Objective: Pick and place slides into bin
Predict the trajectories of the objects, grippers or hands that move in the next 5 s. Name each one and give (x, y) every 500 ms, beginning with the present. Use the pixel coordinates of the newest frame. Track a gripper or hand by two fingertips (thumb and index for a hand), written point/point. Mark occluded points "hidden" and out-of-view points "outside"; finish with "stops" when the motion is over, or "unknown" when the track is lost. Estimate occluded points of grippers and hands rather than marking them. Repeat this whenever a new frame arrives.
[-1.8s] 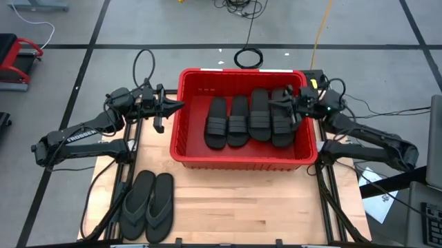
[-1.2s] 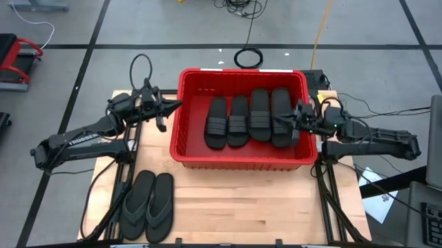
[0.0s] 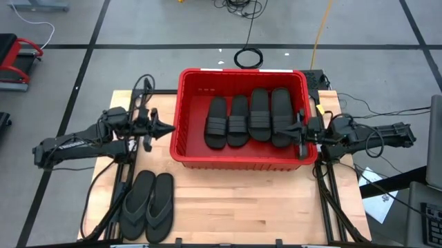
robot's left gripper: (175, 129)/(175, 129) (172, 111)/(172, 111) (176, 117)/(176, 117) (177, 123)/(177, 123) (176, 122)/(176, 122) (168, 151)/(168, 151) (154, 170)/(154, 170) (151, 197)/(151, 197) (145, 210)/(144, 211) (154, 211)/(146, 221) (152, 211)/(145, 219)
robot's right gripper: (277, 130)/(277, 130) (274, 142)/(274, 142) (238, 146)/(238, 145) (189, 169)/(188, 165) (181, 180)/(177, 170) (184, 164)/(183, 157) (223, 153)/(223, 153) (249, 147)/(249, 147) stops

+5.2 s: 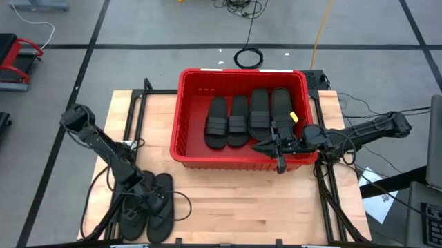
black flip-flop with grey strap: (161, 208) (158, 198) (151, 178) (150, 150) (171, 136) (209, 114) (219, 107) (227, 104) (226, 107) stops
robot's left gripper: (150, 215)/(148, 218) (147, 211)/(147, 211) (142, 193)/(142, 193) (143, 165)/(143, 165) (160, 147)/(160, 147) (198, 122)/(198, 122) (215, 110)/(215, 110) (217, 111)/(217, 111) (218, 115)/(218, 115) (219, 112)/(219, 112) (221, 114)/(221, 114)
robot's right gripper: (252, 146)/(252, 146) (252, 147)/(252, 147) (252, 147)/(252, 147) (251, 141)/(251, 141) (252, 132)/(252, 132) (252, 124)/(252, 124) (253, 116)/(254, 112) (243, 104)/(247, 91) (237, 105)/(239, 93) (236, 110)/(237, 98) (228, 112)/(228, 100)

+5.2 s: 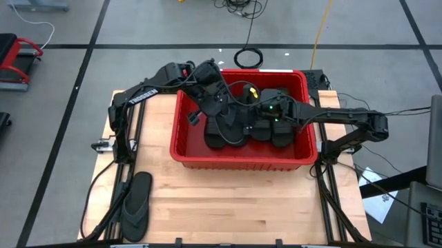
black flip-flop with grey strap: (227, 110) (230, 101) (236, 107) (235, 110) (234, 108) (233, 111) (232, 114) (236, 117) (237, 119) stops
robot's left gripper: (221, 115)/(221, 115) (222, 98)/(221, 99) (206, 91)/(205, 97) (187, 94)/(187, 94) (202, 106)/(202, 106) (178, 101)/(178, 101) (180, 108)/(180, 108) (179, 111)/(179, 111) stops
robot's right gripper: (228, 108)/(228, 102) (236, 98)/(236, 98) (238, 105)/(238, 105) (236, 102)/(236, 102) (237, 99)/(237, 99) (237, 100)/(237, 100) (234, 108)/(234, 108) (237, 112)/(237, 112) (241, 120)/(241, 120) stops

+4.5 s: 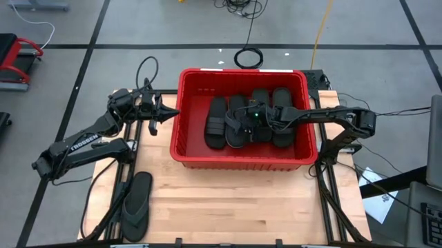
robot's left gripper: (178, 112)/(178, 112) (178, 113)/(178, 114) (178, 115)/(178, 115) (178, 115)/(178, 115) (178, 114)/(178, 115) (178, 112)/(178, 112) (171, 131)/(171, 131) (150, 153)/(149, 156) (146, 168)/(141, 176) (156, 177)/(149, 185) (151, 190)/(148, 198)
robot's right gripper: (243, 120)/(243, 120) (241, 123)/(241, 119) (245, 125)/(245, 119) (247, 125)/(247, 118) (251, 106)/(251, 106) (258, 122)/(258, 122) (265, 116)/(265, 116) (264, 119)/(264, 119) (264, 123)/(264, 123) stops

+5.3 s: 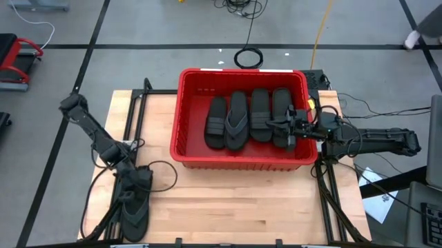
black flip-flop with grey strap: (136, 207) (136, 207) (137, 208) (141, 206) (150, 181) (156, 157) (153, 140) (168, 112) (182, 84) (198, 90) (206, 110)
robot's left gripper: (146, 193)/(141, 202) (149, 196)/(142, 206) (150, 207)/(145, 211) (152, 205)/(152, 205) (153, 187)/(153, 187) (158, 146)/(158, 146) (151, 121)/(151, 121) (125, 73)/(125, 73) (172, 67)/(172, 67) (196, 77)/(196, 77) (211, 100)/(211, 100)
robot's right gripper: (267, 122)/(267, 122) (267, 121)/(267, 121) (268, 119)/(268, 119) (268, 119)/(268, 119) (267, 123)/(267, 123) (266, 125)/(266, 125) (267, 123)/(267, 123) (269, 114)/(269, 114) stops

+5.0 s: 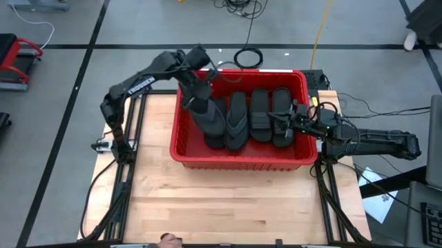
black flip-flop with grey strap: (206, 110) (200, 121) (209, 121) (217, 121) (219, 119) (217, 120) stops
human hand: (172, 236)/(181, 242) (181, 243)/(186, 247) (194, 241)/(201, 246) (205, 238)/(214, 246) (204, 235)/(218, 245) (200, 234)/(218, 245) (196, 233)/(218, 245) (185, 237)/(200, 246) outside outside outside
robot's left gripper: (211, 100)/(211, 100) (207, 120)/(207, 120) (216, 127)/(216, 127) (225, 120)/(225, 120) (233, 109)/(230, 112) (229, 109)/(224, 116) (226, 109)/(221, 114) (225, 100)/(220, 106) (216, 98)/(214, 101) (210, 116)/(210, 116) (198, 112)/(198, 112)
robot's right gripper: (268, 113)/(268, 113) (268, 114)/(268, 114) (268, 113)/(268, 113) (268, 113)/(268, 113) (269, 112)/(269, 112) (269, 112)/(269, 112) (269, 112)/(269, 112) (269, 113)/(269, 113) (267, 116)/(267, 116) (266, 124)/(266, 124) (270, 129)/(270, 129)

